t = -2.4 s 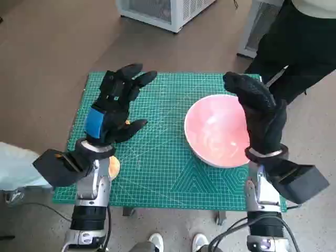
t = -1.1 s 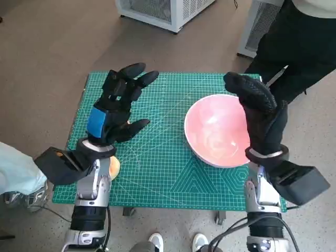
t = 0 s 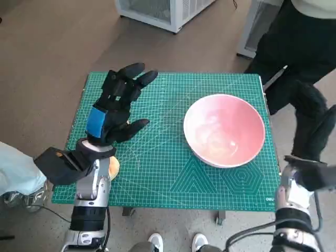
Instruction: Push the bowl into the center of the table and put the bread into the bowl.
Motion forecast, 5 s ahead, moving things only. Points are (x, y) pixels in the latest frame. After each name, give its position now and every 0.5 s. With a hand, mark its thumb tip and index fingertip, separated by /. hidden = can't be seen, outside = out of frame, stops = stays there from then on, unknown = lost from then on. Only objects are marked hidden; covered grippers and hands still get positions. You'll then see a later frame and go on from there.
pink bowl: (225, 131) (225, 131) (225, 131) (215, 131) (197, 129) (186, 128) stops
hand on the left: (149, 121)/(157, 72) (149, 121)/(157, 72) (149, 121)/(156, 72) (146, 122)/(153, 74) (142, 123)/(148, 76) (140, 124)/(145, 75) (137, 124)/(143, 75) (141, 123)/(146, 75) (145, 119)/(152, 69) (146, 118)/(155, 68) (141, 120)/(145, 70)
hand on the right: (335, 107)/(297, 83) (317, 107)/(284, 92) (298, 107)/(271, 100) (281, 104)/(257, 98) (265, 99)/(240, 93) (255, 93)/(230, 89) (262, 90)/(237, 85) (282, 72)/(254, 62) (295, 77)/(241, 56) (296, 91)/(233, 66) (292, 90)/(231, 66)

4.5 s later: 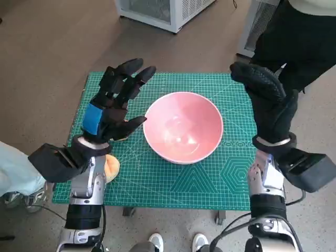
oblong bread loaf: (111, 129) (111, 129) (111, 129) (111, 129) (111, 129) (111, 129) (111, 124) (112, 101) (130, 98) (155, 106) (175, 121)
hand on the left: (146, 118)/(155, 68) (141, 120)/(145, 70) (106, 124)/(108, 76) (102, 132)/(112, 88) (109, 138)/(122, 103) (116, 140)/(131, 117) (116, 135)/(130, 115) (116, 116)/(133, 91) (132, 114)/(153, 88) (153, 122)/(180, 97) (171, 135)/(199, 116)
hand on the right: (296, 91)/(233, 66) (292, 90)/(231, 66) (288, 90)/(228, 67) (285, 90)/(227, 68) (286, 90)/(229, 67) (286, 90)/(229, 67) (287, 91)/(230, 68) (287, 91)/(229, 68) (287, 93)/(230, 69) (288, 95)/(231, 72) (290, 100)/(233, 76)

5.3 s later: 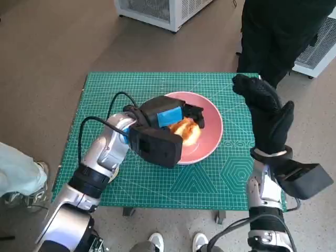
oblong bread loaf: (180, 129) (182, 135) (187, 133) (188, 131) (183, 140) stops
round bread bun: (104, 169) (104, 169) (104, 169) (104, 169) (104, 169) (104, 169) (104, 169) (104, 169) (103, 169) (101, 168) (99, 157)
hand on the left: (174, 141)/(203, 126) (169, 145)/(202, 120) (149, 146)/(184, 108) (112, 149)/(144, 96) (92, 165)/(121, 111) (89, 182)/(117, 131) (93, 188)/(119, 142) (104, 185)/(127, 147) (107, 185)/(128, 162) (105, 181)/(123, 168) (104, 170)/(119, 158)
hand on the right: (291, 102)/(235, 78) (290, 101)/(234, 77) (288, 101)/(232, 77) (284, 100)/(229, 77) (281, 98)/(226, 77) (279, 98)/(223, 77) stops

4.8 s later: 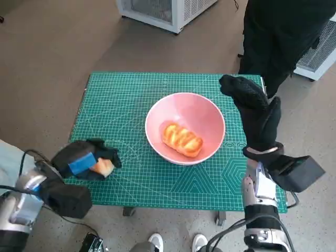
round bread bun: (100, 165) (98, 145) (104, 125) (146, 111) (165, 116) (184, 120) (189, 122) stops
hand on the left: (104, 178)/(120, 166) (103, 158)/(118, 145) (111, 138)/(126, 125) (151, 125)/(168, 113) (169, 130)/(186, 119) (187, 134)/(204, 125) (191, 136)/(211, 120) (192, 137)/(216, 112) (189, 125)/(205, 80) (172, 109)/(179, 51) (149, 108)/(156, 51)
hand on the right: (278, 98)/(222, 78) (279, 98)/(223, 78) (279, 98)/(223, 79) (278, 98)/(223, 80) (282, 100)/(227, 81) (285, 102)/(231, 81) (286, 102)/(232, 81) (287, 102)/(232, 81) (290, 101)/(235, 79) (291, 95)/(235, 73) (293, 87)/(234, 63)

